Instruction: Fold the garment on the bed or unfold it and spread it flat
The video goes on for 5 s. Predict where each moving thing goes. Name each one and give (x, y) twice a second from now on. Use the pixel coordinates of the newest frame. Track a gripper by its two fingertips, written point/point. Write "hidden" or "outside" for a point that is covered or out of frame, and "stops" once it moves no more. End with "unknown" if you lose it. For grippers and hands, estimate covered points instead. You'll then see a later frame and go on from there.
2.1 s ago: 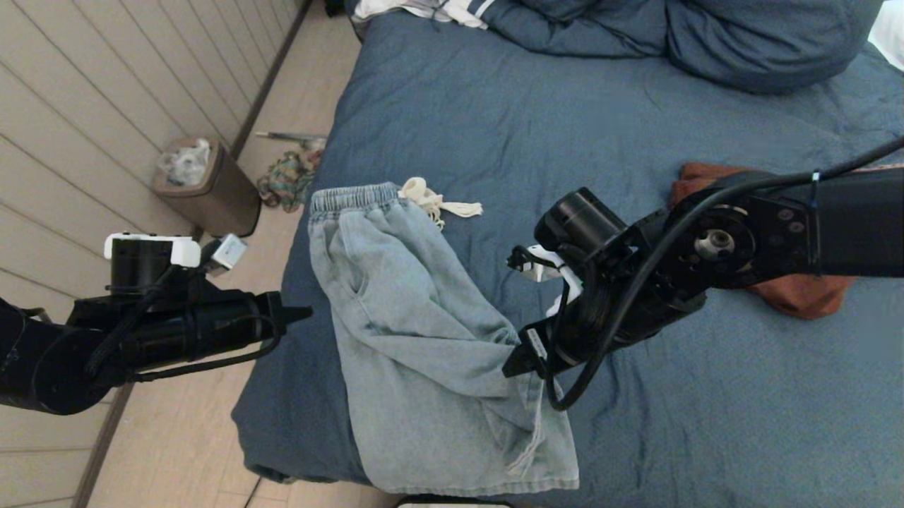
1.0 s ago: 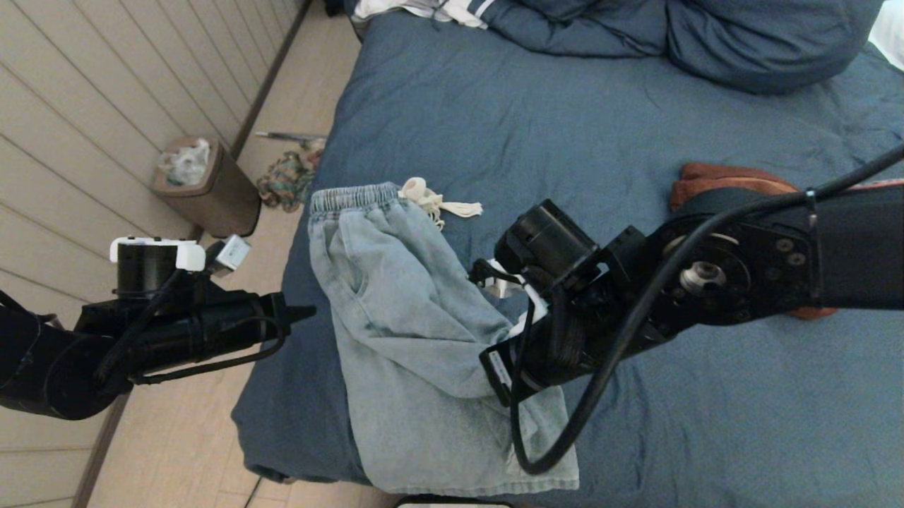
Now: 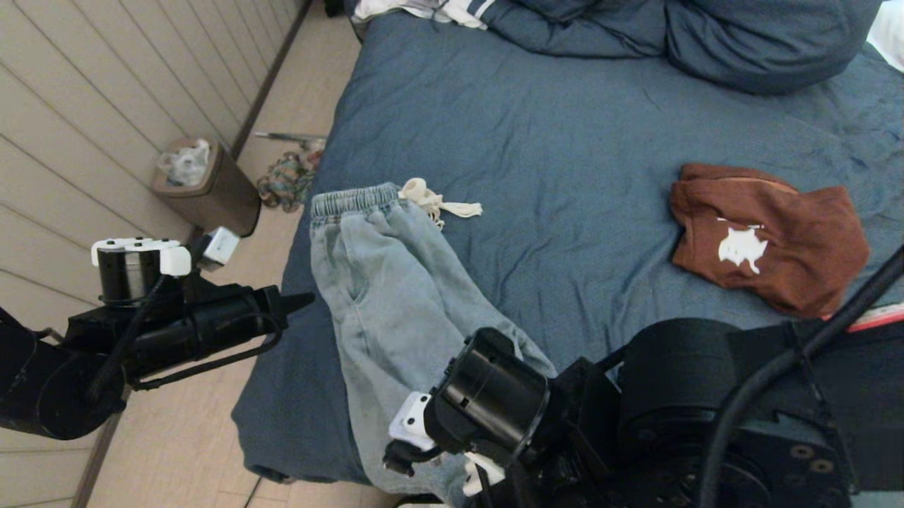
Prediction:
robot's left gripper: (310, 296)/(310, 296) (310, 297)/(310, 296) (309, 296)/(310, 296) (317, 304)/(318, 303) (328, 317)/(329, 317) (333, 323)/(334, 323) (335, 325)/(335, 325) (337, 330)/(338, 329) stops
robot's right gripper: outside outside outside/(482, 438) (531, 440)/(533, 437) (549, 471)/(551, 467) (514, 496)/(542, 453) outside/(537, 465) outside/(522, 482) (509, 486)/(511, 484) (520, 430)/(522, 429) (568, 424)/(570, 422)

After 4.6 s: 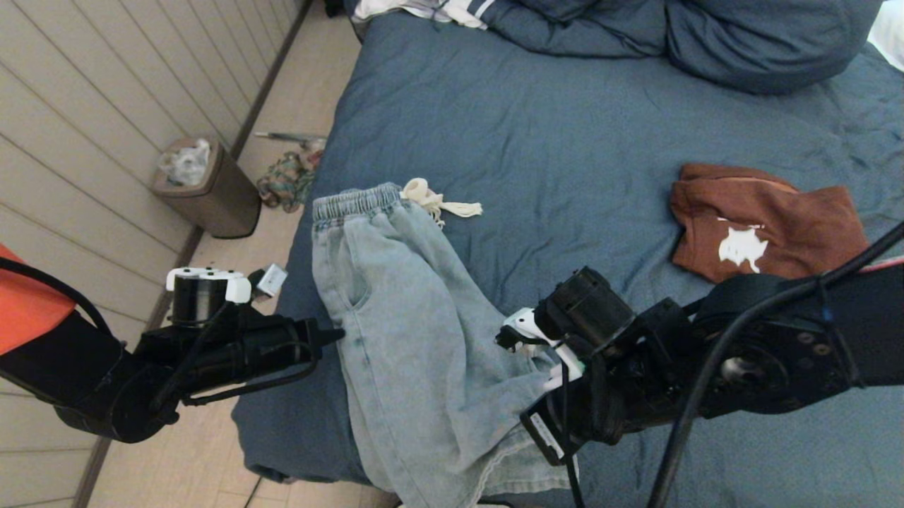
robot's right gripper: (531, 424)/(533, 423) (571, 428)/(573, 426) (568, 469)/(581, 443) (555, 454)/(588, 400) (539, 376)/(549, 369) (515, 330)/(517, 329) (553, 398)/(580, 388) (538, 452)/(588, 428) outside/(590, 469) outside/(593, 476) (546, 470)/(608, 437)

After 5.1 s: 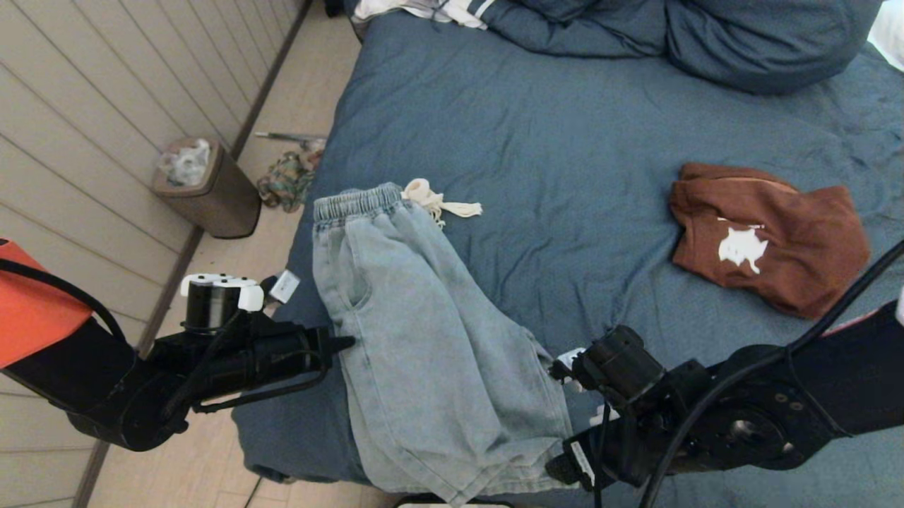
light blue denim shorts: (432, 357) (433, 358) (434, 358) (434, 358) (433, 358) (431, 354) (437, 344) (468, 339) (527, 343) (528, 326) (507, 302)
robot's left gripper: (351, 340)/(351, 340) (351, 340)/(352, 340) (351, 339)/(352, 339) (352, 338)/(352, 338) (352, 341)/(353, 340) (353, 344)/(354, 344) (353, 344)/(354, 344) (357, 347)/(358, 347) (359, 350)/(360, 350) (364, 355)/(365, 355) (372, 360)/(373, 360)
robot's right gripper: (549, 473)/(611, 439) (561, 477)/(624, 439) (548, 471)/(611, 439) (511, 474)/(572, 447) (522, 462)/(549, 450) (522, 429)/(525, 427) (547, 394)/(551, 393) (612, 382)/(615, 382) (702, 380)/(706, 381) (732, 364)/(735, 364) (608, 243)/(611, 244)

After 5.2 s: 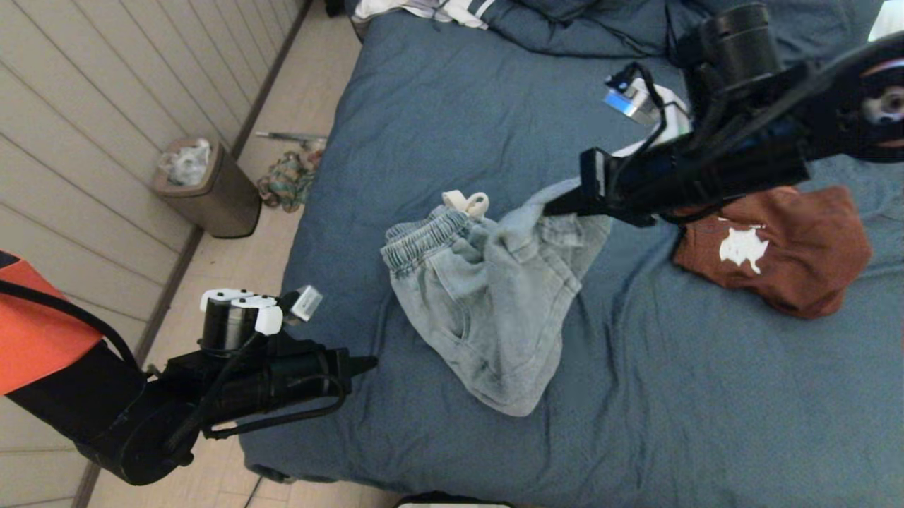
light blue denim shorts: (499, 292) (477, 289) stops
robot's right gripper: (545, 209)/(548, 210) (447, 226)/(450, 226) (433, 225)/(458, 228) (452, 178)/(495, 189) (521, 174)/(551, 184) (585, 291)/(586, 290) (552, 303)/(554, 303) (529, 288)/(531, 288) (526, 272)/(528, 271) (523, 281)/(525, 281) (476, 286)/(478, 286)

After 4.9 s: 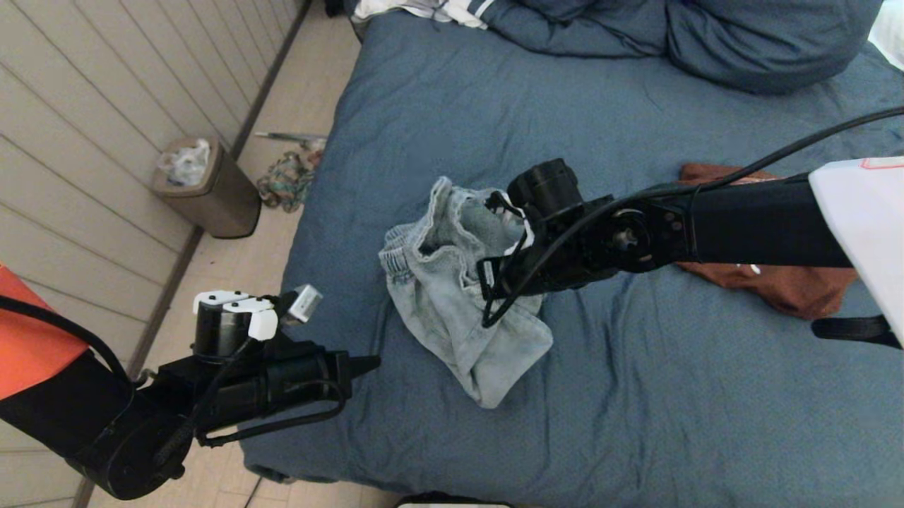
robot's right gripper: (483, 287)/(485, 287) (410, 273)/(412, 273) (381, 265)/(383, 265) (481, 258)/(482, 258) (498, 274)/(500, 274) (454, 317)/(455, 316) (394, 312)/(395, 312) (373, 305)/(375, 304) (403, 274)/(405, 273) (477, 222)/(478, 222) (436, 200)/(465, 199)

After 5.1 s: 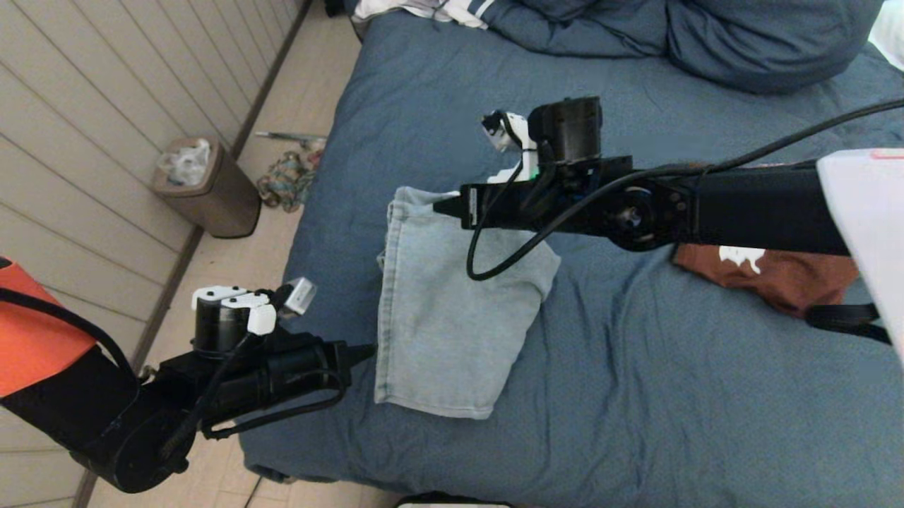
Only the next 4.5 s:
light blue denim shorts: (459, 298) (458, 299) (458, 301) (462, 297) (468, 288) (475, 280) (485, 270) stops
robot's right gripper: (430, 204)/(461, 201) (388, 223)/(438, 204) (390, 233)/(441, 204) (405, 249)/(437, 230) (452, 222)/(455, 220) (483, 183)/(487, 182) (509, 176)/(514, 174) (528, 176)/(532, 175) (513, 172)/(549, 164) (511, 148)/(560, 140)

